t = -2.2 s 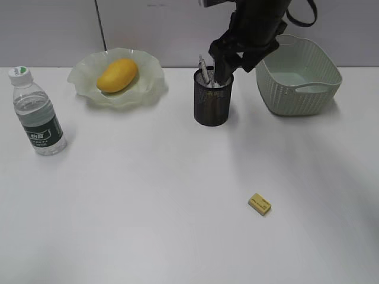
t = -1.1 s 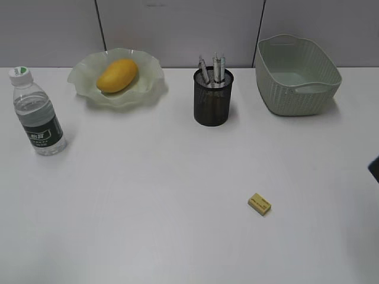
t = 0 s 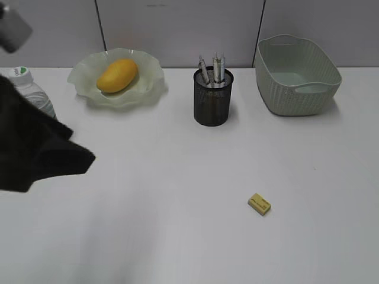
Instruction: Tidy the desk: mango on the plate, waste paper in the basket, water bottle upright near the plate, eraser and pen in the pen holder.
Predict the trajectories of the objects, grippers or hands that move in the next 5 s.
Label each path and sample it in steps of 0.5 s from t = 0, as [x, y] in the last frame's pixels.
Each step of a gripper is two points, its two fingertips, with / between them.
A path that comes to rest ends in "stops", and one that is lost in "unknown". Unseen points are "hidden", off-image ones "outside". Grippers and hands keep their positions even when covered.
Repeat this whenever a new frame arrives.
yellow eraser: [259, 204] [259, 204] [259, 204] [259, 204] [259, 204] [258, 204] [254, 173] [229, 59] [210, 58] hidden hidden
robot's left gripper: [65, 139]/[83, 162] [190, 151]/[205, 175] [241, 166]/[262, 193] [251, 186]/[276, 211] [242, 191]/[266, 214] [252, 196]/[267, 210] [254, 178]/[269, 190] [221, 52]/[236, 57] [205, 55]/[219, 57] [204, 60]/[225, 63] [186, 71]/[209, 76]

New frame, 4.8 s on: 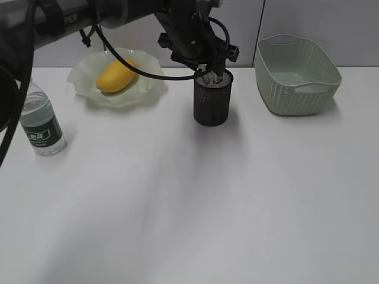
robot's left gripper: [199, 65]/[221, 70] [181, 53]/[206, 58] [198, 18]/[222, 22] [94, 96]/[116, 109] outside outside stops

